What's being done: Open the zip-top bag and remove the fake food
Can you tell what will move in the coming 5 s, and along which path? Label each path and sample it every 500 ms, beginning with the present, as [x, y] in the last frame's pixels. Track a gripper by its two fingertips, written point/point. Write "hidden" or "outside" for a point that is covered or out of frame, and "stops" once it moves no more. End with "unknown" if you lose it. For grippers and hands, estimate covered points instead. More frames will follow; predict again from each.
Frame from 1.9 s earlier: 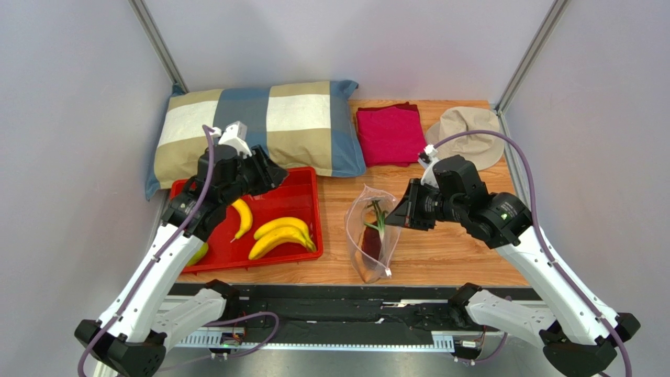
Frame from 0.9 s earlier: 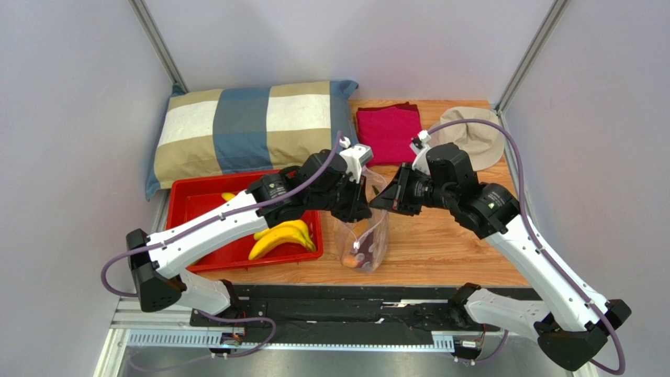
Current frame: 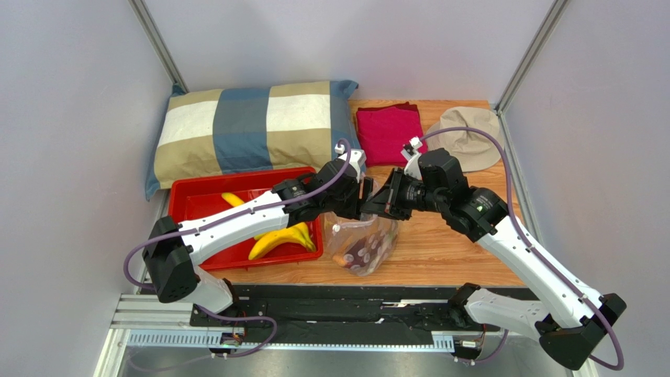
clear dotted zip-top bag: [361, 236] [365, 241] [369, 244] [370, 243] [368, 229] [362, 225] [364, 224] [376, 225] [383, 223] [382, 225] [378, 219]
fake green onion: [377, 228] [385, 239] [389, 242] [388, 241] [382, 227] [367, 208] [313, 173] [269, 179] [244, 205] [236, 209] [234, 210]
orange and maroon fake meat slab: [361, 250] [363, 256] [368, 258] [369, 258] [368, 250] [369, 248] [375, 248] [383, 241] stops
robot's left gripper: [355, 208]/[375, 212] [378, 205]/[384, 206] [373, 222]/[384, 226] [379, 227]/[379, 227] [373, 213]/[373, 213] [340, 191]/[340, 191] [264, 142]/[264, 142] [232, 146]/[232, 146] [233, 191]/[233, 191] [237, 201]/[254, 190] [345, 194]/[354, 196]
robot's right gripper: [362, 208]/[362, 208] [361, 210]/[361, 210] [363, 210]/[363, 210] [365, 210]/[365, 210] [369, 211]/[369, 211] [376, 214]/[376, 214] [382, 219]/[382, 219] [391, 222]/[391, 222] [393, 221]/[393, 221] [389, 222]/[389, 222] [376, 214]/[376, 214]

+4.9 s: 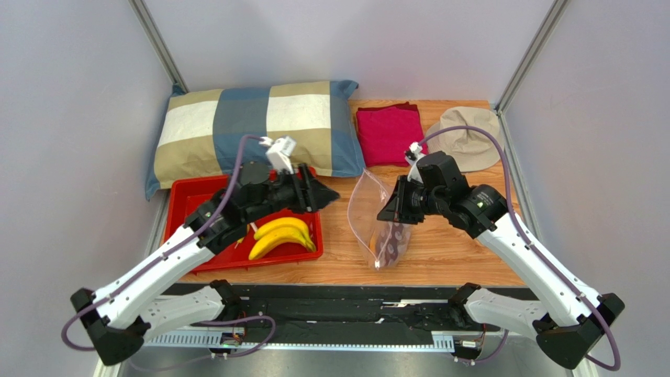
clear dotted zip-top bag: [378, 220] [377, 217] [372, 219] [368, 230] [369, 237] [370, 240] [370, 238] [373, 224] [371, 216] stops
orange and maroon fake meat slab: [387, 240] [387, 237] [380, 238] [378, 242] [380, 243] [383, 245] [380, 244] [382, 225] [384, 216] stops
robot's left gripper: [328, 193]/[339, 193] [371, 205]/[374, 205] [368, 215]/[370, 215] [361, 233]/[363, 233] [360, 243]/[361, 243] [358, 251]/[358, 251] [359, 261]/[359, 261] [368, 254]/[369, 254] [356, 234]/[357, 234] [354, 238]/[361, 240] [359, 241]/[369, 242]
robot's right gripper: [379, 216]/[379, 216] [375, 211]/[375, 211] [364, 202]/[364, 202] [367, 213]/[381, 221] [388, 228]/[406, 238] [384, 259]/[401, 272] [380, 257]/[380, 257] [381, 236]/[381, 236] [382, 234]/[382, 234] stops

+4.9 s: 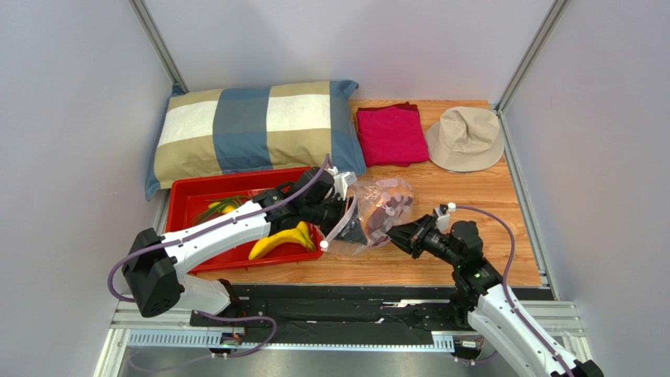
clear dotted zip-top bag: [370, 216] [370, 214] [367, 211] [361, 207] [358, 205] [365, 212] [361, 207] [358, 218] [367, 224] stops
orange and maroon fake meat slab: [384, 214] [383, 212] [381, 210] [373, 206] [368, 204] [375, 206] [372, 199] [367, 211] [376, 217] stops
robot's left gripper: [356, 241]/[367, 242] [366, 240]/[366, 240] [365, 234]/[365, 234] [369, 230]/[369, 230] [364, 227]/[364, 227] [369, 227]/[369, 227] [368, 215]/[368, 215] [360, 228]/[360, 228] [364, 243]/[365, 243] stops
robot's right gripper: [382, 230]/[382, 230] [380, 231]/[380, 232] [385, 220]/[404, 232] [354, 207]/[375, 210] [359, 214]/[360, 214] [381, 236]/[381, 236] [371, 239]/[371, 239] [380, 238]/[380, 238] [379, 255]/[379, 255] stops

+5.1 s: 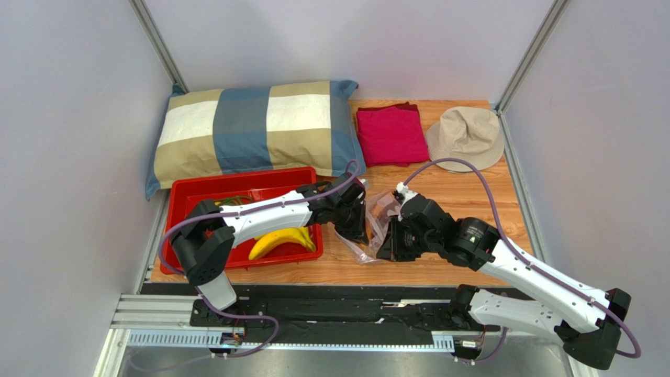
clear dotted zip-top bag: [370, 225] [369, 224] [368, 222] [368, 217] [372, 212] [374, 215] [373, 221] [376, 220] [376, 210] [372, 225] [387, 236]
orange and maroon fake meat slab: [379, 219] [379, 218] [379, 215] [378, 208] [381, 204] [382, 208] [381, 215] [382, 213] [377, 210] [367, 233] [348, 254]
robot's left gripper: [365, 241]/[365, 241] [361, 241]/[367, 241] [361, 239]/[367, 239] [365, 233]/[365, 233] [369, 227]/[369, 227] [370, 230]/[370, 230] [369, 232]/[369, 232] [368, 232]/[369, 232] [362, 227]/[363, 227] [348, 251]/[349, 251] [329, 268]/[330, 268]
robot's right gripper: [378, 256]/[378, 256] [379, 256]/[379, 256] [379, 256]/[379, 256] [378, 257]/[378, 257] [386, 247]/[386, 247] [391, 247]/[391, 247] [390, 250]/[390, 250] [399, 256]/[399, 256] [406, 263]/[406, 264] [394, 229]/[414, 237] [394, 225]/[415, 232]

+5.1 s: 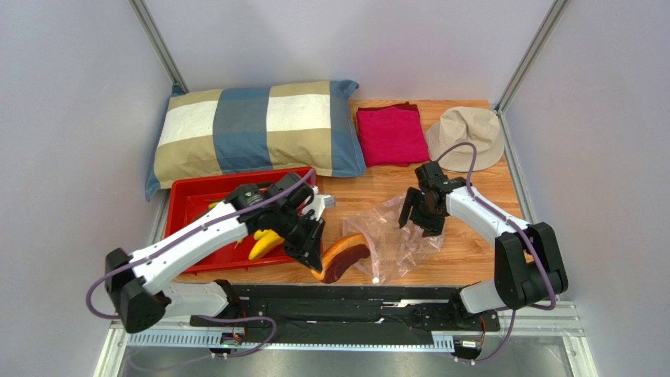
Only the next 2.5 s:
orange and maroon fake meat slab: [343, 258] [267, 192] [230, 224] hidden [239, 227] [233, 227]
robot's left gripper: [319, 270]/[320, 270] [262, 225]/[262, 225] [253, 222]/[253, 221] [258, 220]/[266, 197] [284, 198]/[302, 174] [252, 164]/[259, 175]
robot's right gripper: [401, 226]/[422, 234] [411, 205]/[439, 214] [422, 208]/[452, 217] [423, 220]/[453, 228] [410, 225]/[440, 233] [430, 211]/[457, 221]

